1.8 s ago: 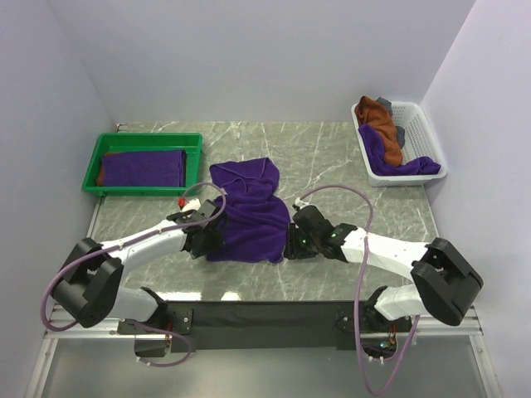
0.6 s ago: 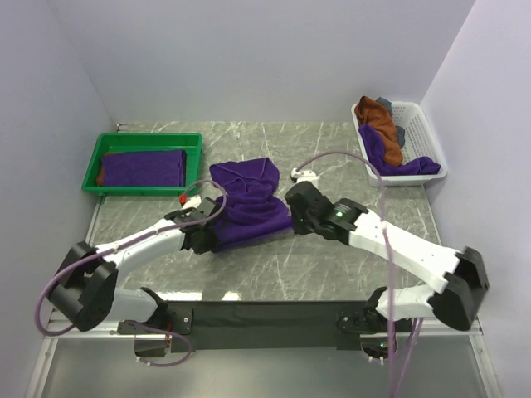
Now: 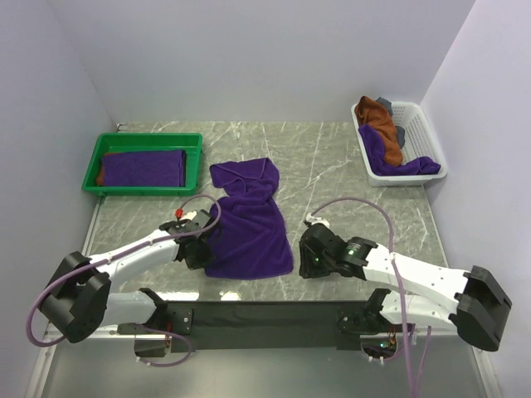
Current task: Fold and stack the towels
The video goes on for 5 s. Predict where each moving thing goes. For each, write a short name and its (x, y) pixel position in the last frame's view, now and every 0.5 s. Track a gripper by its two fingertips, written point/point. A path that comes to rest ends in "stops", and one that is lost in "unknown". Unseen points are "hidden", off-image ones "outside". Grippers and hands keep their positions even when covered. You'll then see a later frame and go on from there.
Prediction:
purple towel: (247, 224) (246, 224) (246, 224) (246, 224) (245, 224) (245, 224) (245, 224) (245, 224) (245, 224) (247, 208) (259, 153)
robot's left gripper: (206, 265)/(206, 265) (204, 266)/(204, 266) (201, 264)/(201, 264) (200, 263)/(200, 263) (197, 259)/(197, 259) (198, 259)/(198, 259) (202, 265)/(202, 265) (202, 265)/(202, 265) (202, 265)/(202, 265) (203, 257)/(203, 257) (225, 134)/(225, 134)
robot's right gripper: (300, 273)/(307, 272) (287, 267)/(293, 266) (286, 262)/(293, 261) (284, 265)/(291, 264) (278, 268)/(285, 266) (286, 269)/(292, 267) (281, 265)/(286, 264) (284, 266)/(289, 266) (283, 268)/(288, 267) (294, 257)/(294, 257) (329, 136)/(329, 136)

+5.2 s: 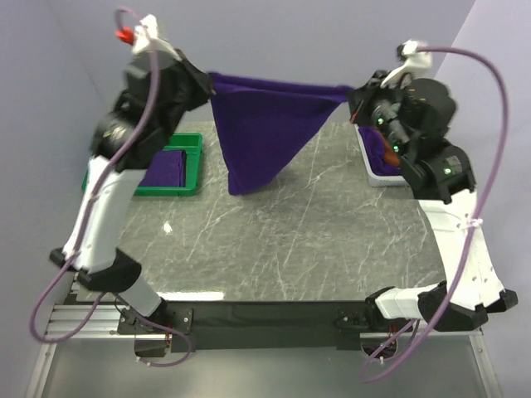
purple towel: (265, 124) (260, 130) (270, 174) (265, 206) (267, 182) (265, 162) (263, 156) (273, 188) (266, 203) (261, 199) (261, 195)
robot's left gripper: (211, 78)/(211, 78) (169, 72)/(169, 72) (159, 86)/(159, 86) (212, 102)/(212, 102) (214, 114)/(214, 114) (206, 93)/(206, 93) (182, 95)/(182, 95) (170, 105)/(170, 105) (224, 99)/(224, 99) (219, 119)/(219, 119) (216, 121)/(216, 121)
robot's right gripper: (348, 92)/(348, 92) (370, 89)/(370, 89) (392, 107)/(392, 107) (329, 91)/(329, 91) (305, 104)/(305, 104) (315, 92)/(315, 92) (364, 105)/(364, 105) (392, 130)/(392, 130) (330, 88)/(330, 88) (305, 117)/(305, 117) (300, 116)/(300, 116)

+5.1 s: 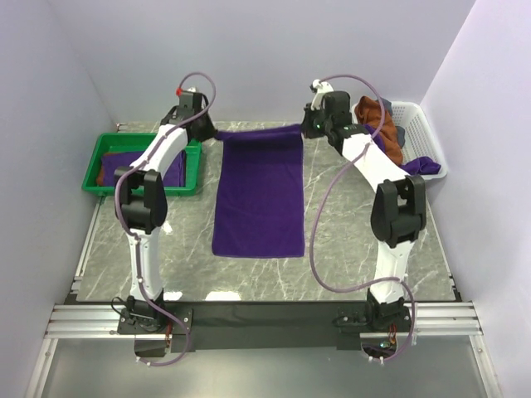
purple towel: (261, 194) (260, 205) (259, 210) (258, 214) (258, 221) (258, 222) (257, 223) (257, 227) stops
robot's left gripper: (216, 136)/(216, 136) (210, 170)/(210, 170) (208, 196)/(208, 196) (204, 213)/(204, 213) (209, 247)/(209, 247) (207, 249)/(207, 249) (206, 236)/(206, 236) (208, 256)/(208, 256) (206, 261)/(213, 258) (195, 257)/(215, 249) (221, 250)/(240, 249)
robot's right gripper: (300, 129)/(300, 129) (306, 172)/(306, 172) (304, 207)/(304, 207) (307, 216)/(307, 216) (309, 248)/(309, 248) (308, 249)/(308, 249) (310, 242)/(310, 242) (311, 256)/(311, 256) (308, 261)/(313, 262) (303, 247)/(313, 247) (281, 256)/(291, 252)

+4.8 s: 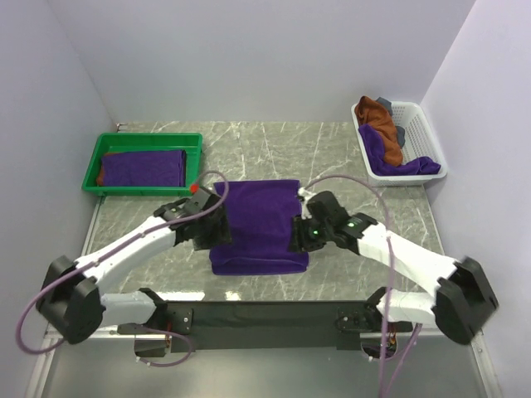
robot's left gripper: (213, 247)/(232, 242) (229, 255)/(248, 257) (235, 268)/(252, 271) (237, 275)/(254, 278) (235, 274)/(253, 277) (234, 276)/(252, 278) (232, 278)/(246, 278) (226, 286)/(237, 284) (224, 269)/(240, 266) (202, 284)/(213, 280) (205, 283)/(213, 281)
robot's right gripper: (287, 250)/(297, 247) (278, 262)/(288, 257) (279, 274)/(287, 269) (280, 272)/(288, 267) (274, 271)/(282, 265) (278, 283)/(285, 278) (272, 283)/(278, 280) (281, 283)/(288, 281) (295, 265)/(303, 264) (306, 266)/(309, 267) (311, 268)/(312, 268)

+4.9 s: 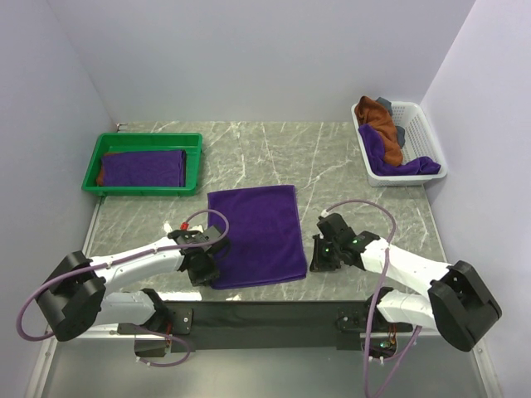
robot's left gripper: (205, 283)/(213, 281) (206, 283)/(212, 281) (208, 283)/(212, 281) (207, 283)/(213, 281) (199, 270)/(224, 259) (212, 195)/(220, 190) (216, 195)/(220, 192) (211, 192)/(225, 184) (239, 232)/(253, 230) (234, 274)/(245, 274) (237, 289)/(251, 291)
robot's right gripper: (311, 269)/(311, 269) (303, 265)/(309, 265) (304, 269)/(304, 269) (309, 273)/(309, 273) (298, 236)/(312, 237) (277, 178)/(283, 181) (284, 184)/(288, 187) (294, 181)/(298, 184) (279, 180)/(283, 180) (275, 190)/(279, 191) (294, 193)/(299, 195)

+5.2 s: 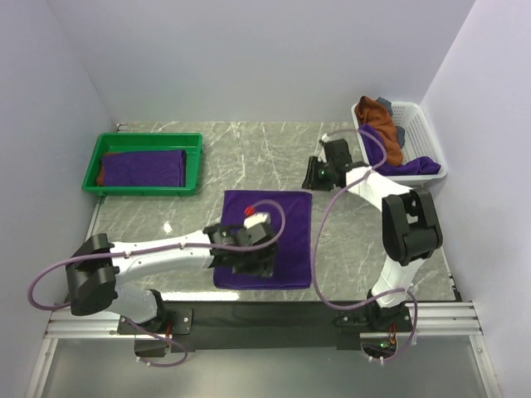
purple towel: (265, 240) (265, 240) (265, 240) (265, 240) (265, 240) (265, 240) (265, 240) (265, 240) (265, 240) (264, 237) (268, 221)
robot's left gripper: (252, 272)/(271, 274) (219, 205)/(246, 204) (209, 200)/(235, 202) (210, 201)/(235, 203) (210, 201)/(234, 203) (212, 190)/(234, 195) (222, 182)/(234, 188) (224, 188)/(235, 193) (226, 191)/(233, 194) (229, 192)/(229, 192) (225, 169)/(225, 169)
robot's right gripper: (302, 187)/(310, 188) (306, 183)/(317, 177) (306, 189)/(313, 185) (305, 196)/(311, 191) (305, 198)/(309, 195) (306, 198)/(306, 198) (306, 198)/(306, 198) (306, 198)/(306, 198) (306, 198)/(306, 198) (307, 197)/(307, 197) (312, 166)/(312, 166)

